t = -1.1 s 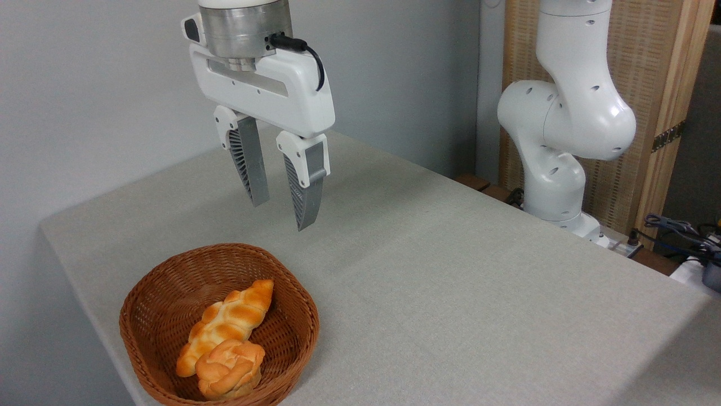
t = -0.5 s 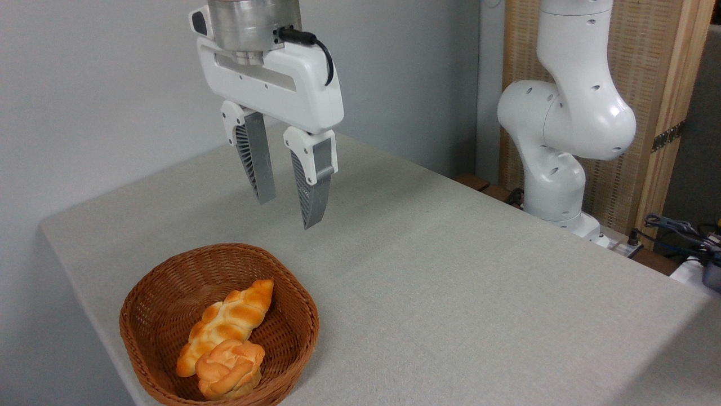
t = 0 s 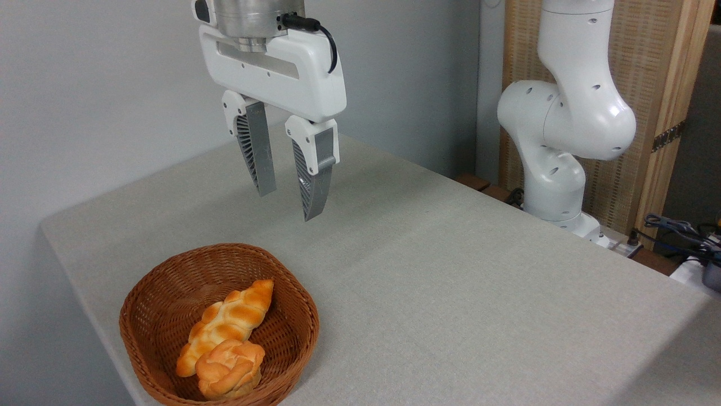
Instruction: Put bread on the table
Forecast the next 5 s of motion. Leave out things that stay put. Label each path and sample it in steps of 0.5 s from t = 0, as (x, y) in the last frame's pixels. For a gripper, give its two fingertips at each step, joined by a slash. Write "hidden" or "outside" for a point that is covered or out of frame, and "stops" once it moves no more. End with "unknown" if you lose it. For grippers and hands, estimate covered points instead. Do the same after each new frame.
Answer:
long braided bread: (225, 325) (225, 325) (225, 325) (225, 325) (225, 325) (225, 326) (224, 326) (227, 320) (243, 282) (259, 245) (283, 217)
robot gripper: (267, 194)/(312, 219) (267, 194)/(312, 219) (267, 194)/(312, 220) (259, 199)/(304, 225) (223, 220)/(268, 247) (219, 251)/(260, 278) (215, 281)/(252, 308) (216, 299)/(248, 324) (234, 263)/(260, 283) (252, 228)/(272, 241) (278, 201)/(292, 209)

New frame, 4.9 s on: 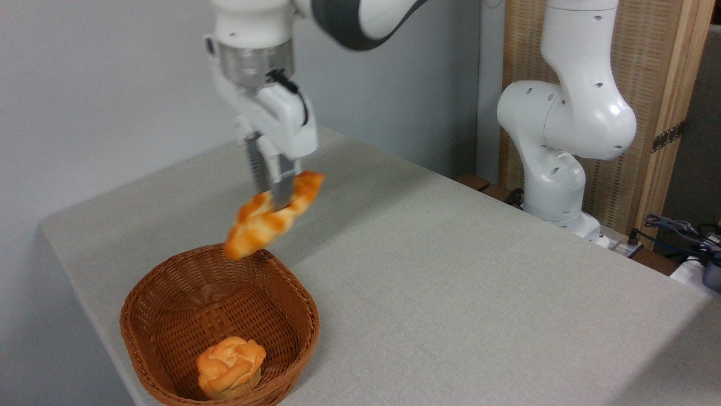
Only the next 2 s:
long braided bread: (272, 215) (327, 221) (337, 228) (346, 244) (350, 251)
robot gripper: (267, 200)/(282, 208) (321, 206)/(332, 216) (324, 204)/(343, 222) (300, 187)/(329, 213) (267, 160)/(301, 189)

